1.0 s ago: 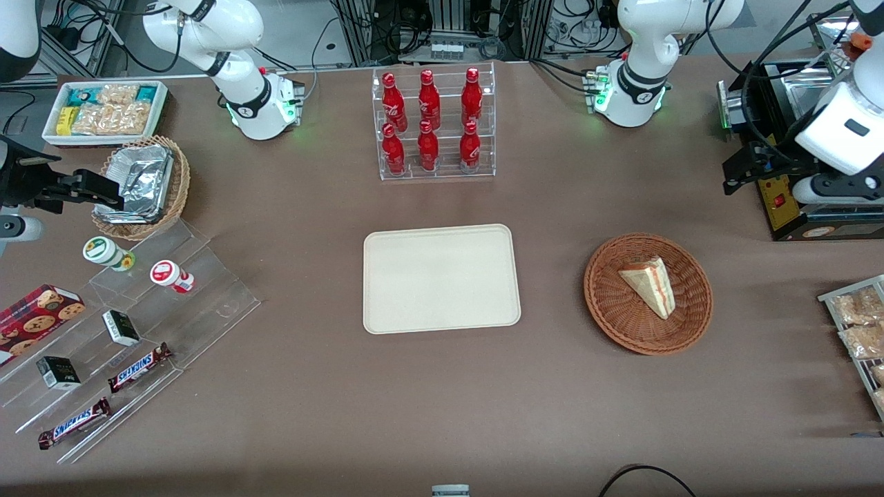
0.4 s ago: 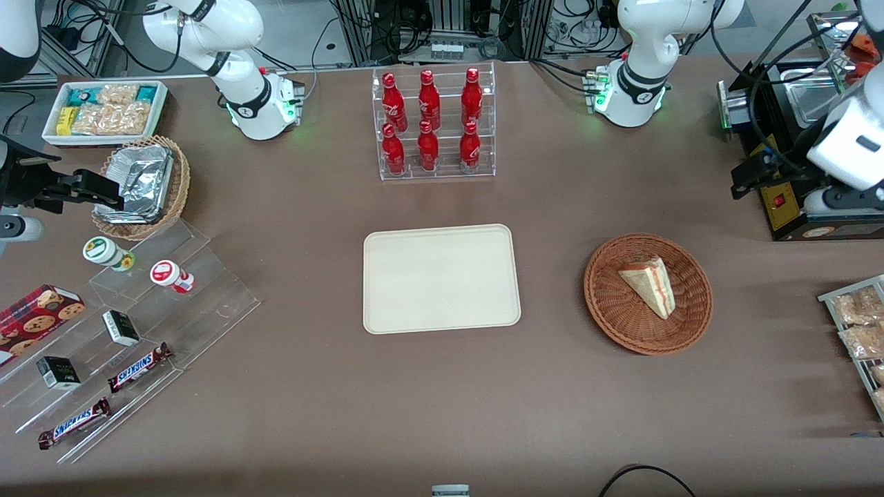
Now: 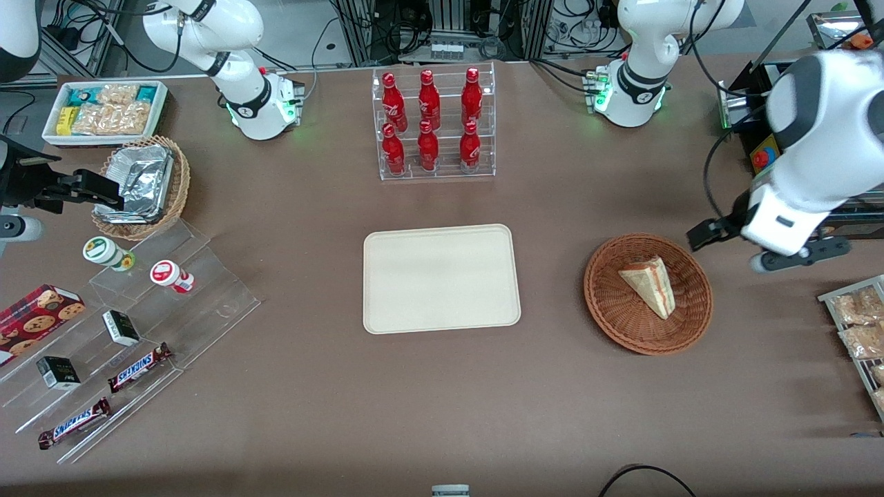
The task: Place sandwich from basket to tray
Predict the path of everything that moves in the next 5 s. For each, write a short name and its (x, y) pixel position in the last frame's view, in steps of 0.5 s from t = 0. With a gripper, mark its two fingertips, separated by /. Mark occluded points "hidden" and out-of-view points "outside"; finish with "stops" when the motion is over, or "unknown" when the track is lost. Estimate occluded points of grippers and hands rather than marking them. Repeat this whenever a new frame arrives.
triangular sandwich: (651, 284) (651, 284) (651, 284) (652, 285) (642, 285) (555, 276) (457, 275) (439, 277) stops
gripper: (693, 247)/(740, 235) (656, 272)/(691, 256) (642, 283)/(673, 267) (639, 284)/(658, 274) (658, 274)/(669, 269) (552, 249)/(560, 248) (442, 258)/(449, 258) (433, 262)/(440, 263) (429, 265)/(444, 266) (426, 259)/(467, 256) (512, 244)/(562, 232)

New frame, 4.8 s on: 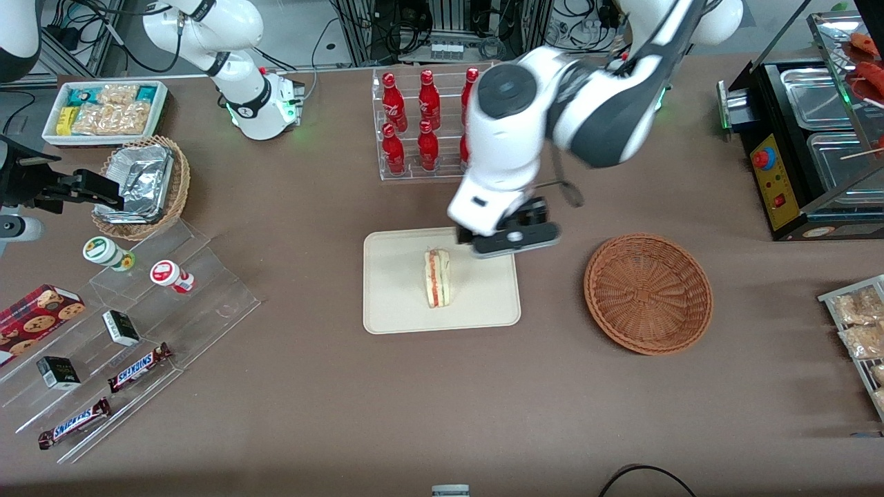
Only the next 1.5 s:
gripper: (475, 249)/(522, 239) (594, 225)/(647, 217) (686, 211)/(743, 207) (717, 213)/(775, 210)

